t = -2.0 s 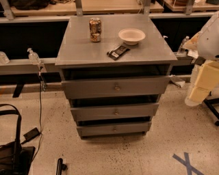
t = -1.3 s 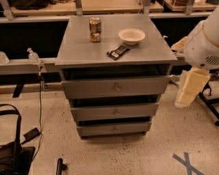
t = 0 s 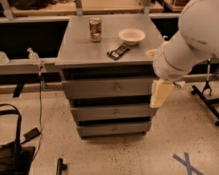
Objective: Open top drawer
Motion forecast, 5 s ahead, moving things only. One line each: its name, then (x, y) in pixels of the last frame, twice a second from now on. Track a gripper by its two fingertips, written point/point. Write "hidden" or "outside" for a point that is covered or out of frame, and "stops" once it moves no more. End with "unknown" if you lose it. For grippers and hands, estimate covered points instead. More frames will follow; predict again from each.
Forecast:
white gripper with yellow fingers: (145, 53)/(153, 107) (135, 62)/(143, 107) (126, 68)/(133, 107) (124, 71)/(129, 106) (122, 74)/(125, 105) (120, 76)/(121, 102) (120, 76)/(120, 95) (120, 78)/(119, 93) (120, 79)/(120, 93) (121, 79)/(121, 97) (123, 78)/(125, 107)

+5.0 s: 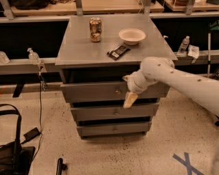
gray drawer with round knob: (116, 83) (116, 83) (116, 83) (116, 83) (116, 83) (116, 83) (116, 83) (116, 85) (117, 89) (118, 93) (118, 98)
white gripper with yellow fingers: (123, 78)/(125, 107) (134, 94)/(138, 127) (141, 100)/(146, 137) (139, 90)/(146, 129) (135, 80)/(143, 117) (130, 75)/(140, 108) (127, 78)/(138, 107) (127, 82)/(135, 109) (128, 89)/(135, 111) (132, 97)/(141, 120) (138, 104)/(146, 132)

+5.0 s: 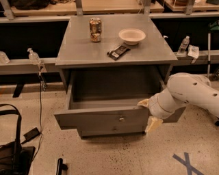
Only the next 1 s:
white gripper with yellow fingers: (138, 104)/(146, 132) (144, 92)/(152, 129) (151, 80)/(158, 125)

